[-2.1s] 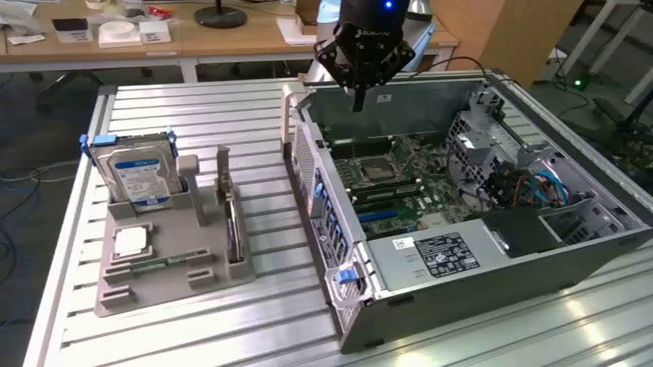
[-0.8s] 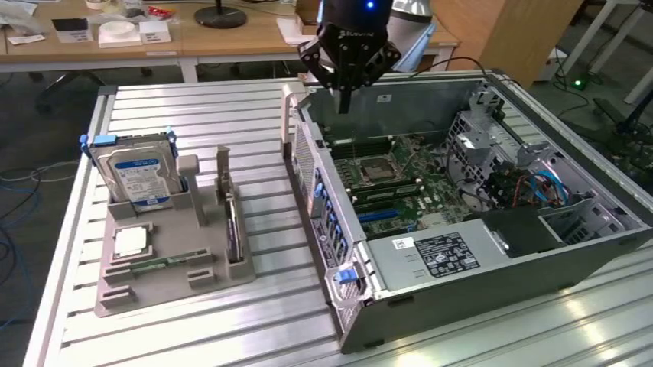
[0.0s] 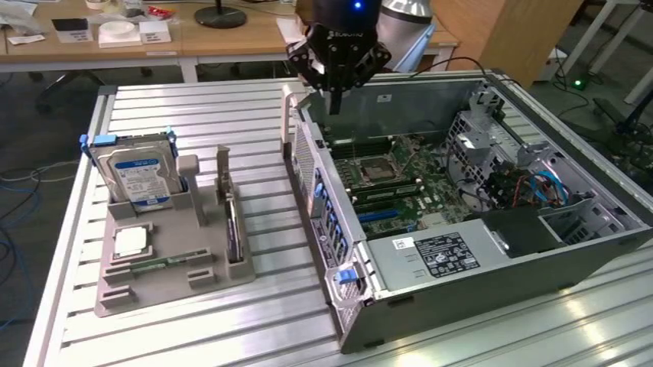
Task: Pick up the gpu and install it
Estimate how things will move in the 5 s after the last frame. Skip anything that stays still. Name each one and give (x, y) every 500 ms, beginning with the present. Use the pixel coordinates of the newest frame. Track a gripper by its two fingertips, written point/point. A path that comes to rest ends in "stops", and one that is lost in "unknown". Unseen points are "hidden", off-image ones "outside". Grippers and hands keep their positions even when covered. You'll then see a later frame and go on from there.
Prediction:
gripper: (331, 112)/(331, 112) (326, 113)/(326, 113) (320, 114)/(320, 114) (314, 115)/(314, 115) (309, 115)/(309, 115) (304, 116)/(304, 116) (300, 117)/(299, 117) (295, 117)/(295, 118) (290, 118)/(290, 118) (285, 119)/(285, 119) (280, 120)/(280, 120)

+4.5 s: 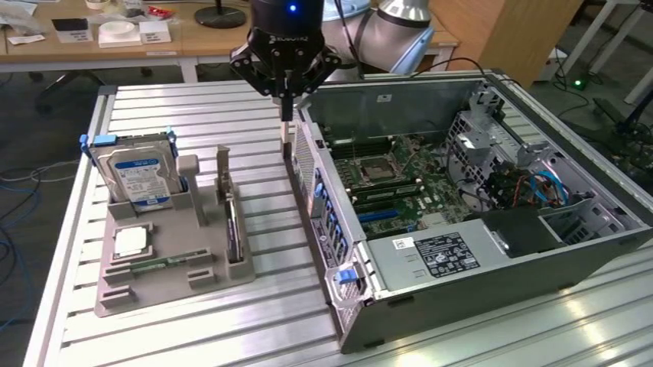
gripper: (285, 119)/(285, 119) (280, 120)/(280, 120) (276, 121)/(275, 121) (271, 122)/(270, 122) (266, 122)/(266, 122) (261, 123)/(260, 123) (256, 124)/(256, 124) (251, 125)/(251, 125) (245, 126)/(245, 126) (238, 127)/(238, 127) (229, 129)/(229, 129)

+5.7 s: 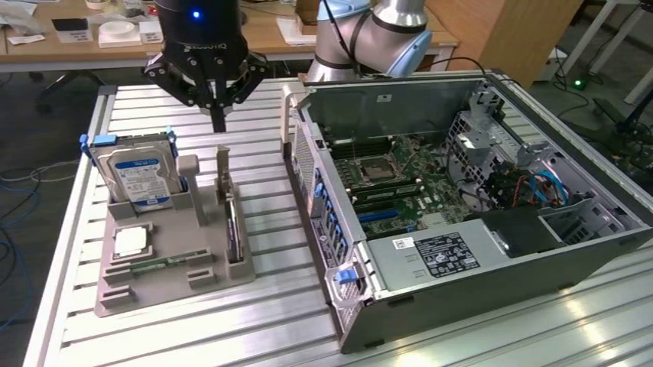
gripper: (220, 130)/(219, 130) (220, 130)/(219, 130) (220, 130)/(219, 130) (223, 130)/(217, 131) (230, 130)/(209, 131) (239, 128)/(199, 130) (241, 133)/(197, 137) (242, 140)/(198, 144) (243, 149)/(199, 153) (243, 153)/(200, 158) (243, 158)/(200, 163)

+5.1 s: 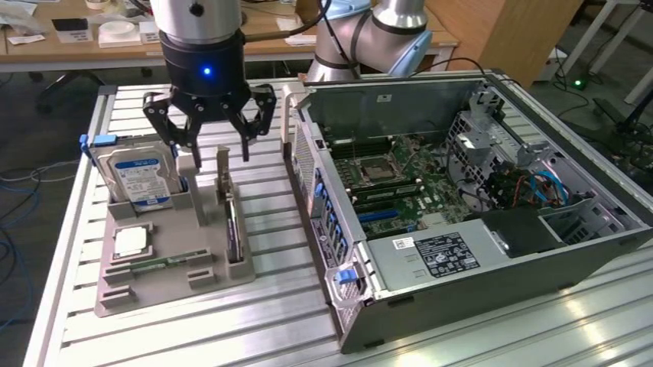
gripper: (243, 159)/(200, 164) (243, 165)/(200, 171) (243, 171)/(201, 176) (244, 176)/(202, 181) (244, 182)/(203, 187) (245, 186)/(204, 192) (245, 190)/(205, 196) (246, 195)/(206, 200) (247, 200)/(208, 206) (247, 204)/(208, 210) (247, 208)/(209, 214)

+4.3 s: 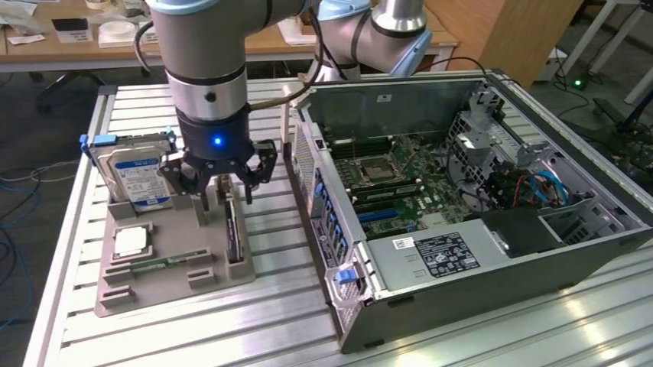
gripper: (247, 203)/(208, 208) (247, 207)/(209, 213) (247, 210)/(210, 216) (248, 214)/(211, 220) (248, 217)/(212, 223) (248, 220)/(212, 226) (249, 222)/(213, 228) (248, 222)/(213, 228) (244, 224)/(218, 228) (239, 225)/(223, 228) (237, 225)/(225, 227)

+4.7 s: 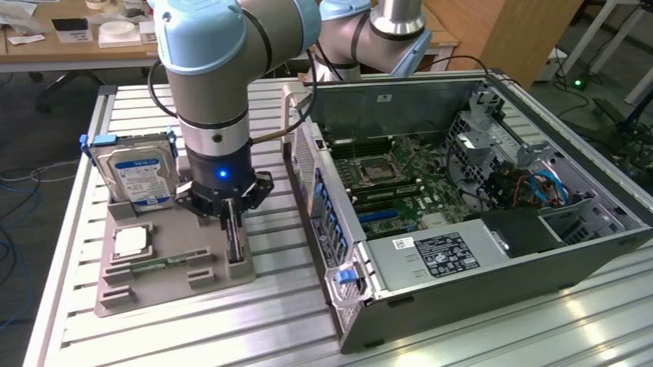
slim graphics card: (232, 221) (231, 220) (231, 219) (231, 218) (231, 217) (231, 216) (231, 215) (231, 214) (230, 212) stops
gripper: (237, 226)/(225, 227) (237, 225)/(225, 227) (237, 225)/(225, 227) (236, 221)/(224, 223) (236, 219)/(224, 221) (236, 219)/(224, 221) (236, 219)/(224, 221) (236, 217)/(224, 219) (236, 215)/(223, 217) stops

